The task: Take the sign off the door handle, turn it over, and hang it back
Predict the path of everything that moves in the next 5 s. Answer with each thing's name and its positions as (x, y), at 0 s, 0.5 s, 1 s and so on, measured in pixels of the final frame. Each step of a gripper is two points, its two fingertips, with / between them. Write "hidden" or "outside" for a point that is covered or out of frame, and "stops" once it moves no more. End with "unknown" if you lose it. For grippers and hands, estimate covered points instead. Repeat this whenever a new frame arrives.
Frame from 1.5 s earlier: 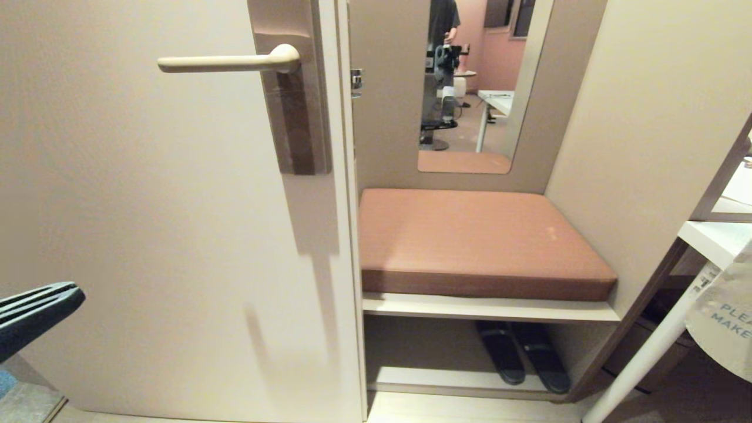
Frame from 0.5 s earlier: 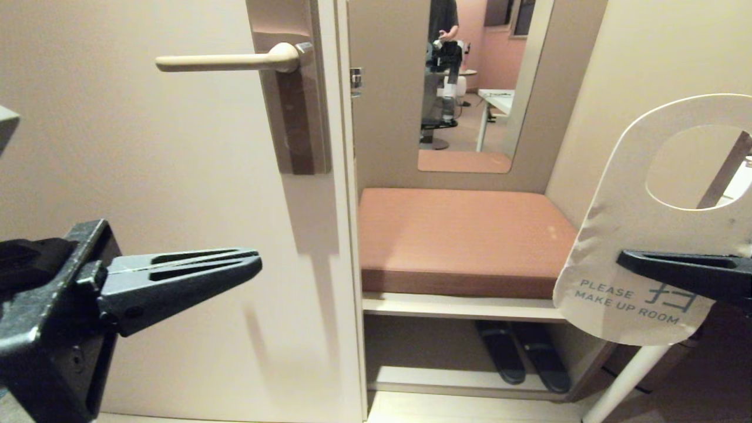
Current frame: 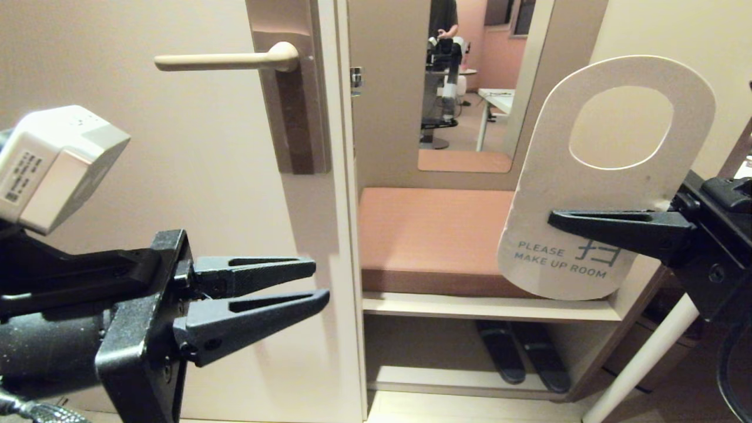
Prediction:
double-sided door hanger sign: (605, 176) (574, 176) (543, 175) (512, 178) (494, 202) (488, 203) (485, 203) (478, 214) (474, 222) (472, 227) (472, 236)
robot's left gripper: (312, 270)/(325, 295) (340, 241)/(377, 309) (387, 252)/(439, 349) (422, 250)/(494, 349) (450, 265)/(534, 391) (450, 267)/(534, 396) (445, 279)/(525, 411) (448, 270)/(530, 403) (468, 300)/(508, 366) (491, 336)/(494, 340) (499, 349)/(502, 354)
robot's right gripper: (550, 212)/(549, 210) (516, 243)/(515, 241) (487, 228)/(486, 226) (454, 227)/(454, 224) (436, 255)/(435, 252) (424, 266)/(423, 262) (423, 264)/(422, 260) (418, 272)/(418, 268) (415, 281)/(415, 277) (415, 279)/(415, 275) (417, 268)/(416, 258)

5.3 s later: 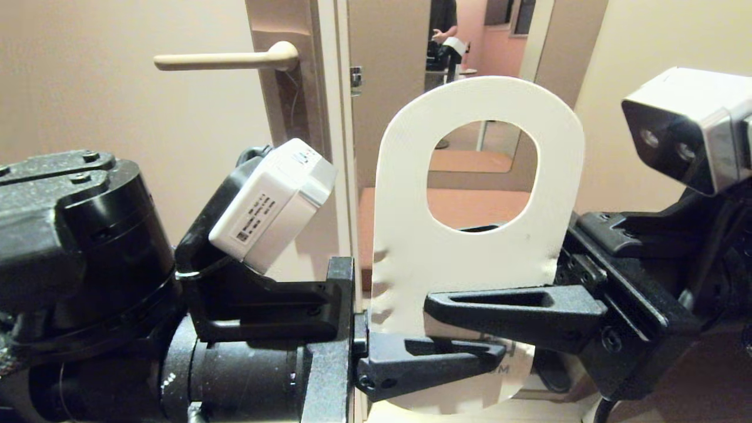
double-sided door hanger sign: (472, 242) (451, 217) (375, 229) (299, 242) (274, 241) (250, 240) (228, 239) (211, 236) (194, 233) (179, 224) (157, 203)
robot's left gripper: (500, 351)/(502, 355) (480, 322)/(482, 326) (409, 312)/(411, 315) (352, 317)/(354, 320) (311, 292)/(313, 294) (303, 298)/(304, 300) (296, 306)/(298, 309) (266, 294)/(268, 296) (251, 279)/(252, 281) (238, 268)/(239, 270) (206, 232)/(207, 233)
robot's right gripper: (420, 294)/(414, 239) (427, 318)/(420, 223) (465, 311)/(464, 214) (509, 292)/(521, 215) (581, 274)/(584, 264) (627, 291)/(628, 290) (679, 359)/(680, 358) outside outside outside outside

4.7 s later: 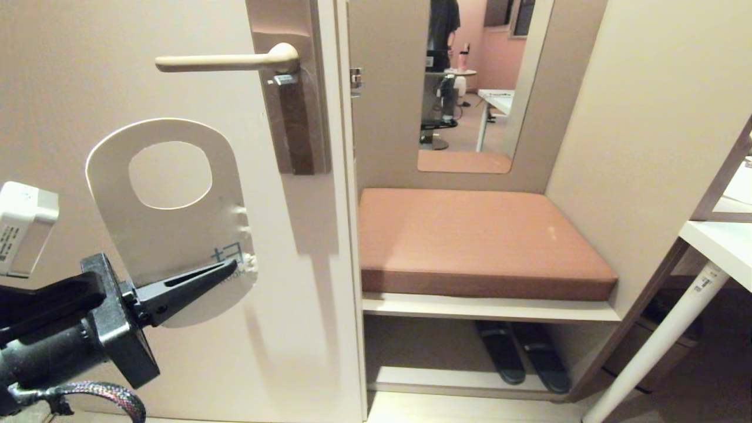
double-sided door hanger sign: (174, 221) (148, 194) (123, 168) (109, 139) (119, 119) (128, 112) (138, 104) (150, 104) (166, 105) (185, 105) (216, 106)
robot's left gripper: (229, 263)/(231, 264) (196, 220)/(198, 221) (158, 207)/(161, 208) (150, 177)/(152, 177) (160, 157)/(162, 158) (165, 154)/(167, 154) (171, 141)/(173, 141) (183, 145)/(185, 145) (190, 142)/(192, 142) (219, 145)/(220, 145) (241, 147)/(243, 147)

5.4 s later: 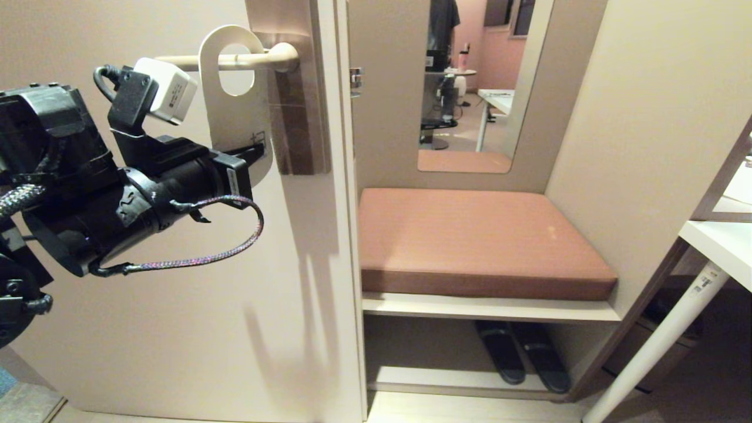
double-sided door hanger sign: (235, 108) (245, 118) (248, 119) (248, 119) (251, 119) (251, 119) (251, 119) (251, 119) (249, 119) (262, 118) (290, 115)
robot's left gripper: (258, 149)/(260, 150) (276, 154)/(278, 155) (263, 155)/(299, 167) (247, 169)/(301, 191) (185, 183)/(252, 210) (134, 175)/(212, 200) (141, 160)/(173, 169) (186, 131)/(188, 132) (227, 133)/(228, 134) (268, 134)/(269, 135) (293, 130)/(294, 131)

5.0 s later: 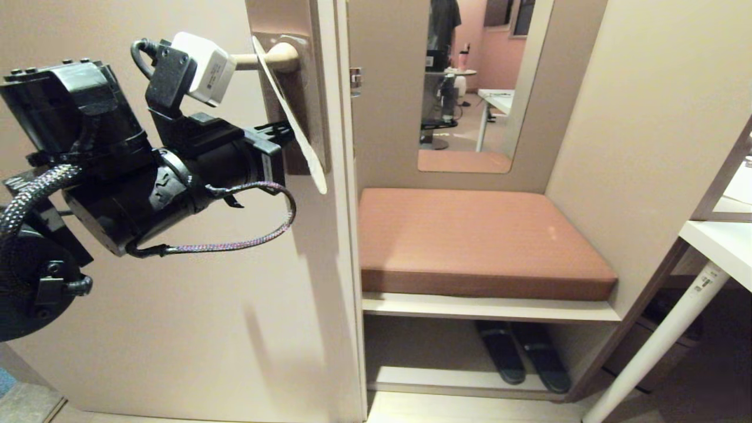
robot's left gripper: (293, 130)/(294, 131) (308, 131)/(310, 132) (301, 114)/(302, 114) (299, 109)/(301, 109) (302, 120)/(303, 121) (309, 126)/(311, 126) (315, 125)/(317, 126) (306, 135)/(307, 136) (254, 157)/(256, 157) (175, 164)/(177, 164) (174, 189)/(176, 190)

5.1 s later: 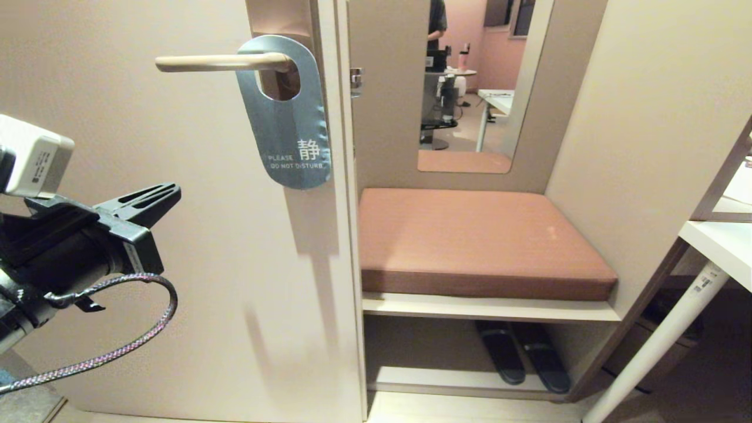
double-sided door hanger sign: (284, 112) (283, 115) (285, 113) (287, 113) (287, 113) (286, 114) (285, 115) (284, 115) (308, 115) (368, 115) (399, 116)
robot's left gripper: (174, 193)/(176, 193) (157, 266)/(159, 267) (91, 349)/(93, 350) (47, 412)/(49, 413) outside outside stops

